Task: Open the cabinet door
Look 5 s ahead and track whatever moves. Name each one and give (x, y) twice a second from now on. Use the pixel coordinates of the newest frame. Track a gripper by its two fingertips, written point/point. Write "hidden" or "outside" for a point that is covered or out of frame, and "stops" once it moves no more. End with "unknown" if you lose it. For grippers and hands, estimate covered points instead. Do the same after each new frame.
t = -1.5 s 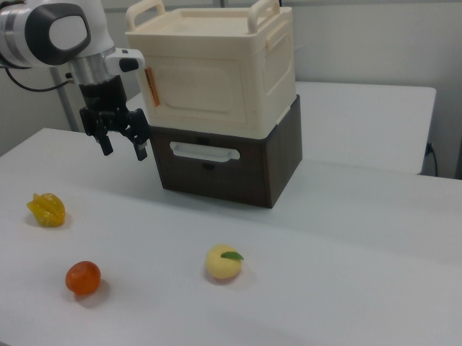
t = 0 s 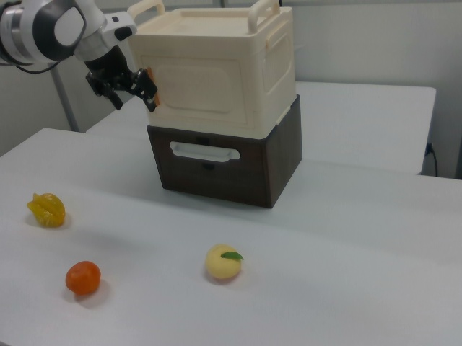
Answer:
cream cabinet door with orange handle: (194, 91) (194, 91) (194, 91) (194, 91) (194, 91) (193, 92) (192, 93) (191, 94) (190, 95) (189, 96) (189, 99)
gripper: (153, 109)/(123, 107) (160, 97)/(133, 93) (163, 88)/(142, 87) (156, 89)/(145, 89) (155, 90)/(150, 89) (154, 91)/(150, 90) (150, 94)/(146, 94) (150, 107)/(134, 106) (141, 92)/(118, 91) (136, 55)/(111, 53) (146, 54)/(121, 52)

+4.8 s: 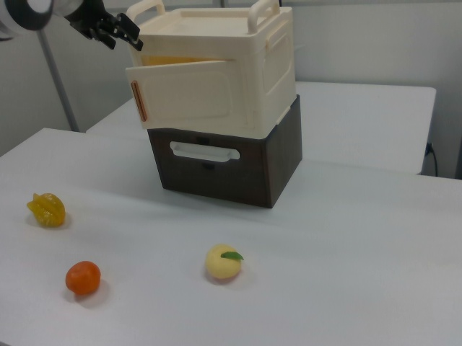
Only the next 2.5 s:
cream cabinet door with orange handle: (188, 97) (189, 102) (190, 108) (194, 113) (204, 117) (212, 119)
gripper: (141, 47)/(116, 46) (149, 62)/(123, 60) (145, 81)/(117, 78) (140, 109)/(112, 108) (145, 131)/(115, 126) (145, 152)/(116, 146)

